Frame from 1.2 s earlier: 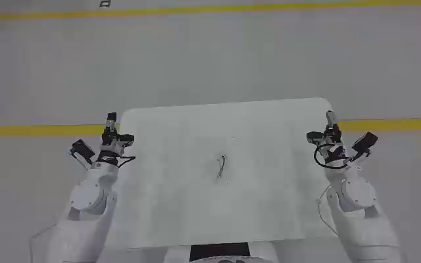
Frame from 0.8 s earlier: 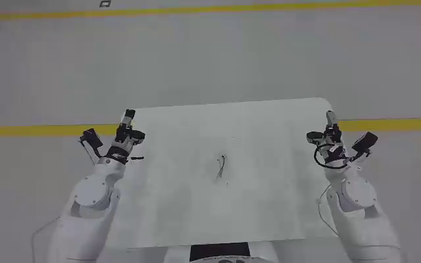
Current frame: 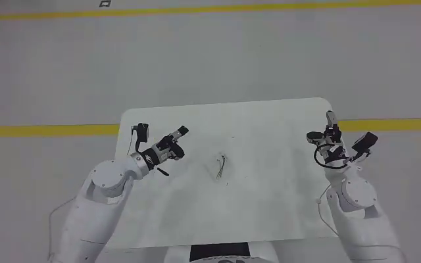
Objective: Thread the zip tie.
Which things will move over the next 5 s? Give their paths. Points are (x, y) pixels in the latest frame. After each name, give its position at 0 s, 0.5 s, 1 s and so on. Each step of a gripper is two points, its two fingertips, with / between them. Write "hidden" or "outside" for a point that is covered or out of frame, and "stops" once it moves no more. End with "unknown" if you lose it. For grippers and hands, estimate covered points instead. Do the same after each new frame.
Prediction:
robot's left gripper: (180, 150)/(184, 128) (190, 155)/(203, 136) (196, 156)/(214, 140) (198, 161)/(227, 156) (199, 154)/(231, 159) (205, 153)/(238, 164) (203, 153)/(235, 167) (204, 154)/(236, 171) (204, 155)/(236, 171) (204, 154)/(236, 171) (209, 158)/(231, 170)

